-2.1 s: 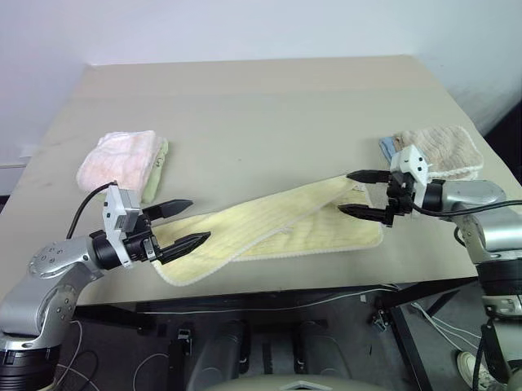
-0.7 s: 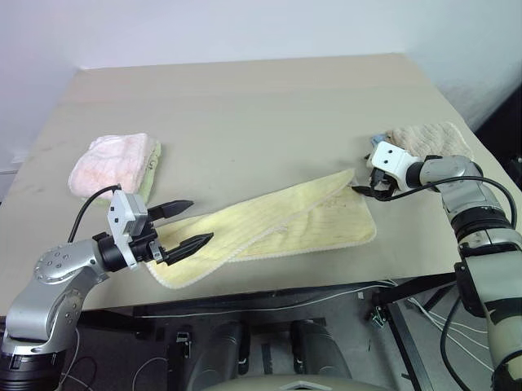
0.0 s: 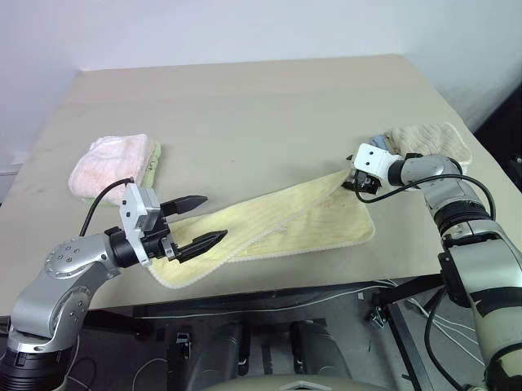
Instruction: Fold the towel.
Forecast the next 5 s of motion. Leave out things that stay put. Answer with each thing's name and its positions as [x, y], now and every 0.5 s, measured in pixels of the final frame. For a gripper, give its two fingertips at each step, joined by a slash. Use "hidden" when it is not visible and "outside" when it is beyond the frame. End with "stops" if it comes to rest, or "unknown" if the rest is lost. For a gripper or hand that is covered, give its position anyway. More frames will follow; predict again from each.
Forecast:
yellow towel: [266, 227] [271, 218] [278, 206] [281, 192] [275, 182] [269, 171] [269, 165] [263, 151] [247, 135] [252, 172] [257, 209]
left gripper: [208, 198]/[228, 231] [208, 207]/[227, 241] [209, 217]/[226, 252] [209, 230]/[224, 265] [205, 239]/[219, 270] [202, 247]/[213, 275] [198, 251]/[204, 264] [172, 203]/[175, 206] [128, 121]/[132, 123] [133, 173]/[137, 177] [138, 226]/[142, 231]
right gripper: [346, 158]/[341, 185] [344, 145]/[342, 162] [347, 123]/[346, 136] [346, 95]/[345, 105] [340, 77]/[340, 87] [334, 59]/[335, 69] [332, 52]/[334, 63] [345, 53]/[345, 63] [370, 67]/[367, 75] [378, 131]/[375, 138] [387, 194]/[383, 202]

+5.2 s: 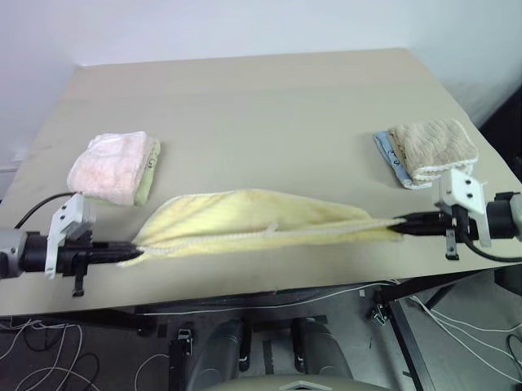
yellow towel: [259, 223] [261, 244] [266, 244] [267, 240] [268, 241] [268, 237] [266, 235] [267, 234] [268, 234] stops
left gripper: [140, 248]/[144, 253] [139, 259]/[143, 263] [150, 228]/[153, 232] [157, 211]/[161, 214] [154, 232]/[157, 236] [162, 212]/[166, 216] [161, 198]/[170, 213] [188, 205]/[197, 223] [216, 212]/[224, 233] [235, 216]/[243, 237] [242, 217]/[250, 239]
right gripper: [391, 220]/[387, 227] [401, 258]/[398, 267] [399, 249]/[395, 257] [390, 235]/[384, 243] [394, 244]/[389, 252] [389, 227]/[383, 236] [374, 215]/[369, 239] [387, 220]/[383, 232] [401, 225]/[398, 225] [381, 248]/[378, 242] [360, 269]/[355, 253]

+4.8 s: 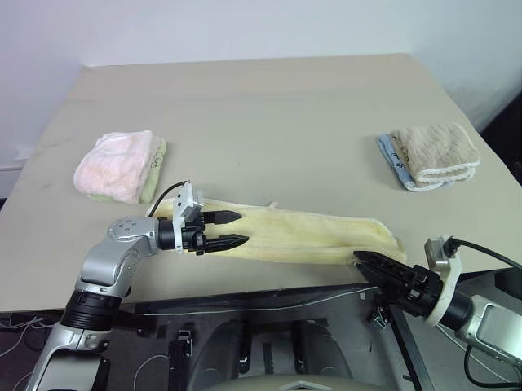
yellow towel: [271, 235] [271, 235] [272, 234] [285, 232] [297, 230] [294, 231] [264, 233] stops
left gripper: [242, 216]/[250, 238] [243, 219]/[250, 241] [243, 222]/[250, 244] [242, 223]/[249, 245] [241, 223]/[247, 246] [238, 221]/[244, 244] [235, 219]/[244, 243] [230, 224]/[238, 247] [229, 219]/[237, 240] [252, 193]/[255, 202] [288, 214]/[291, 217]
right gripper: [356, 264]/[353, 253] [372, 268]/[364, 246] [389, 263]/[378, 236] [403, 249]/[395, 233] [416, 235]/[411, 231] [392, 214]/[388, 212] [327, 225]/[324, 227] [300, 241]/[296, 249] [296, 228]/[293, 250] [306, 210]/[304, 213] [313, 204]/[311, 206]

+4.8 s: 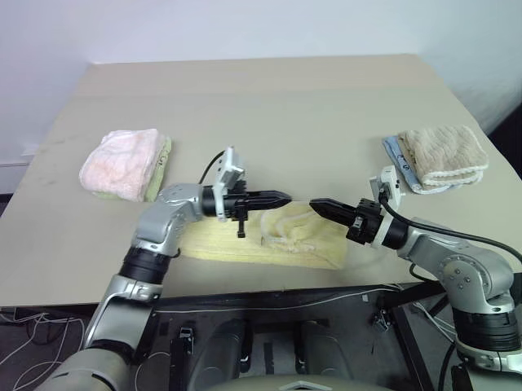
left gripper: [290, 196]/[293, 200] [285, 239]/[288, 243] [270, 231]/[272, 233] [239, 220]/[246, 223] [197, 206]/[213, 212] [155, 193]/[181, 200] [161, 233]/[170, 232] [168, 248]/[180, 234] [175, 243]/[183, 234] [185, 235]/[189, 232] [219, 216]/[222, 214]
right gripper: [311, 201]/[308, 204] [316, 208]/[314, 210] [301, 216]/[299, 218] [292, 212]/[288, 219] [291, 204]/[284, 222] [290, 195]/[280, 225] [280, 198]/[272, 231] [280, 201]/[271, 233] [282, 201]/[273, 233] [287, 198]/[276, 231] [305, 193]/[291, 223]

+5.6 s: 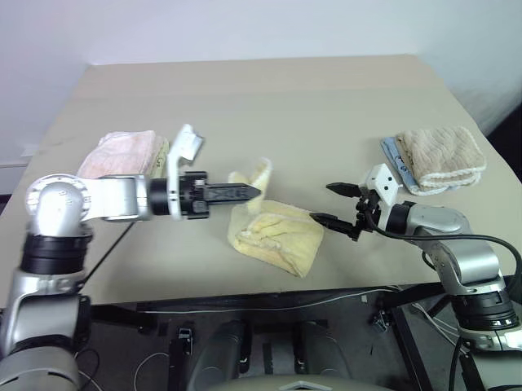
yellow towel: [272, 228] [281, 230] [286, 235] [286, 235] [286, 234] [283, 234] [283, 234] [285, 233] [281, 236] stops
left gripper: [259, 194]/[262, 192] [301, 222]/[304, 222] [318, 258]/[321, 261] [324, 250]/[326, 264] [328, 239]/[328, 269] [339, 227]/[330, 269] [289, 147]/[296, 184] [279, 180]/[281, 183] [263, 246]/[265, 248] [272, 228]/[275, 231] [255, 182]/[258, 185]
right gripper: [325, 186]/[309, 214] [345, 187]/[325, 213] [356, 188]/[333, 213] [354, 186]/[331, 212] [351, 184]/[329, 210] [350, 183]/[327, 209] [351, 178]/[333, 200] [303, 183]/[301, 186] [297, 235]/[294, 237] [299, 226]/[297, 229] [323, 226]/[320, 226]

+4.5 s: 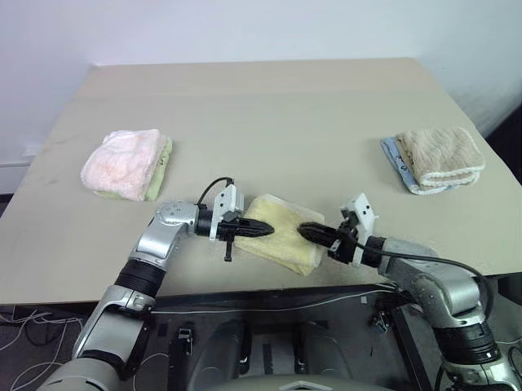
yellow towel: [280, 234] [279, 234] [278, 234] [276, 234] [271, 232] [275, 229] [290, 203] [361, 118] [411, 116] [449, 125] [437, 140]
left gripper: [272, 228]/[275, 231] [255, 182]/[258, 185] [249, 211]/[251, 214] [245, 204]/[249, 239] [241, 213]/[244, 249] [241, 212]/[244, 248] [237, 178]/[246, 212] [237, 163]/[251, 190] [237, 169]/[251, 195] [236, 178]/[249, 204] [236, 176]/[249, 203]
right gripper: [299, 226]/[297, 229] [323, 226]/[320, 226] [322, 249]/[319, 249] [310, 248]/[304, 244] [292, 242]/[283, 236] [298, 238]/[293, 235] [309, 205]/[305, 203] [378, 121]/[375, 117] [421, 120]/[419, 114] [455, 128]/[456, 121] [435, 158]/[437, 152]

